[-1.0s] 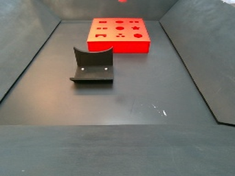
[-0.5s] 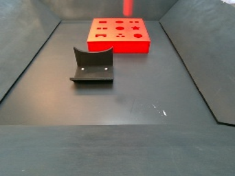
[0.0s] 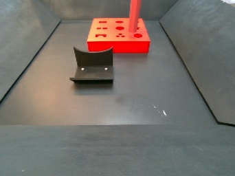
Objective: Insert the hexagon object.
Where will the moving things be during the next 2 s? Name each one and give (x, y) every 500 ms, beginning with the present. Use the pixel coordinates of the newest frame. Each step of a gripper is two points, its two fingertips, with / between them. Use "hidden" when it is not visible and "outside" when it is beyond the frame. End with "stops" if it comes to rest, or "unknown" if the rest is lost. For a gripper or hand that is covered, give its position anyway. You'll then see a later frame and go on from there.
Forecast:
red hexagonal peg: (134, 15) (140, 17) (140, 18) (140, 18) (138, 20)
robot gripper: outside (137, 3)/(146, 3) (136, 7)/(146, 7) (136, 11)/(146, 11) (133, 16)/(144, 16)

